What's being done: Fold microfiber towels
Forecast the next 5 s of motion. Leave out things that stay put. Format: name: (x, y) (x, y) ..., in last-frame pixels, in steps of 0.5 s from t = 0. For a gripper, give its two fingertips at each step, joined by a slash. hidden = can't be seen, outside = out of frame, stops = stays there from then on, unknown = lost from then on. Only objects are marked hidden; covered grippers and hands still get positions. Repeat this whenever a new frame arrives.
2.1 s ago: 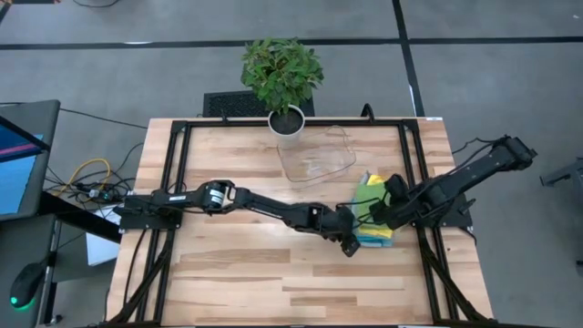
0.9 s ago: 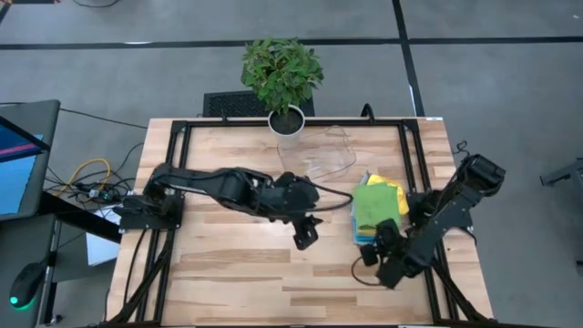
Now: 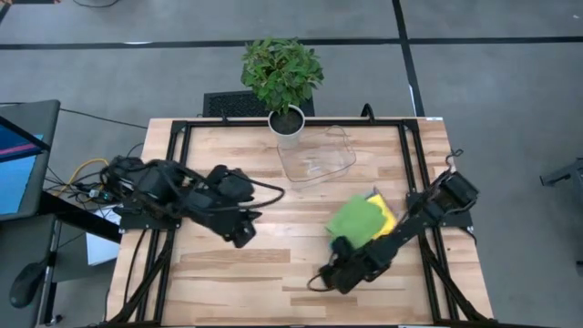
stack of colorful folded towels: (363, 221) (360, 226) (359, 228) (359, 228) (347, 233) (335, 238) (327, 241) (318, 244) stops
robot's left gripper: (255, 199)/(262, 213) (241, 196)/(249, 210) (262, 222)/(272, 232) (316, 243)/(322, 247) (334, 262)/(336, 264) (306, 288)/(306, 288) (250, 270)/(250, 270) (279, 248)/(291, 252) (281, 259)/(295, 261) (274, 258)/(290, 258) (283, 259)/(299, 258)
robot's right gripper: (336, 266)/(336, 266) (332, 274)/(332, 274) (381, 209)/(381, 209) (390, 203)/(390, 203) (392, 213)/(392, 213) (360, 237)/(360, 237) (350, 232)/(352, 230) (371, 220)/(384, 211) (359, 231)/(371, 223) (356, 237)/(368, 229) (349, 237)/(361, 228)

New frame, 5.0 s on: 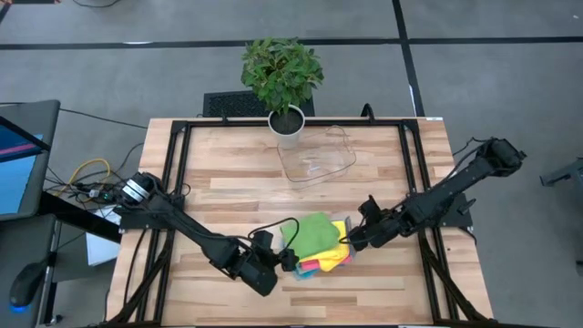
stack of colorful folded towels: (318, 244) (319, 245) (319, 245) (320, 246) (320, 249) (324, 231) (329, 213) (326, 190) (321, 167) (319, 152) (321, 152)
robot's left gripper: (283, 259)/(299, 258) (286, 258)/(301, 254) (293, 254)/(308, 250) (299, 260)/(314, 256) (304, 261)/(316, 258) (314, 249)/(318, 248) (321, 222)/(325, 221) (320, 174)/(325, 173) (303, 152)/(309, 151) (297, 158)/(302, 157) (290, 158)/(300, 156)
robot's right gripper: (349, 237)/(361, 228) (348, 236)/(360, 228) (338, 237)/(349, 230) (331, 244)/(341, 237) (327, 248)/(334, 242) (330, 242)/(333, 240) (335, 218)/(338, 216) (337, 171)/(340, 169) (328, 148)/(332, 146) (329, 151)/(332, 149) (332, 149)/(341, 144)

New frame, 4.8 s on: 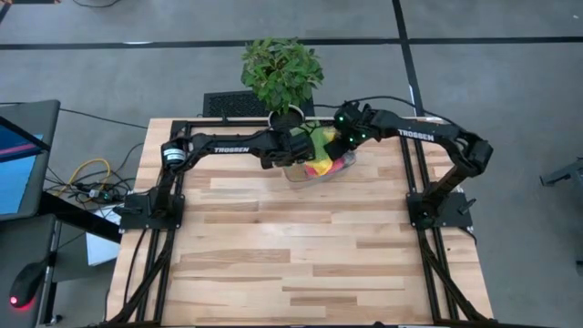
robot's left gripper: (290, 158)/(297, 157) (291, 159)/(304, 158) (291, 153)/(310, 152) (293, 156)/(312, 156) (292, 156)/(311, 157) (293, 158)/(312, 160) (297, 158)/(315, 160) (300, 159)/(318, 161) (298, 154)/(316, 157) (293, 154)/(311, 158) (292, 158)/(311, 163)
robot's right gripper: (334, 150)/(338, 148) (331, 150)/(343, 142) (333, 145)/(344, 135) (342, 134)/(354, 126) (337, 147)/(338, 145) (332, 155)/(333, 153) (338, 140)/(340, 138) (331, 154)/(337, 148) (333, 141)/(342, 132) (325, 154)/(329, 149) (326, 162)/(329, 159)

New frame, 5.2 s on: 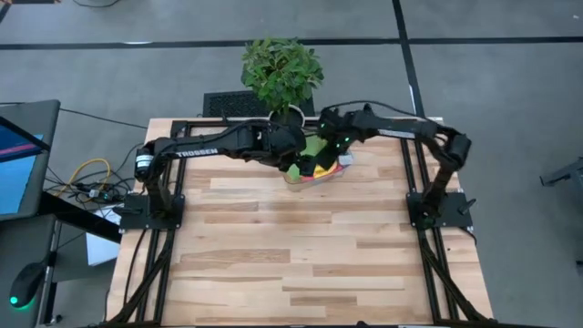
robot's left gripper: (293, 161)/(312, 167) (290, 163)/(307, 173) (269, 193)/(278, 211) (234, 193)/(239, 207) (221, 186)/(221, 200) (222, 187)/(224, 204) stops
robot's right gripper: (327, 157)/(330, 154) (345, 144)/(347, 140) (391, 151)/(391, 146) (385, 158)/(386, 155) (378, 152)/(379, 149) (368, 158)/(370, 157) stops

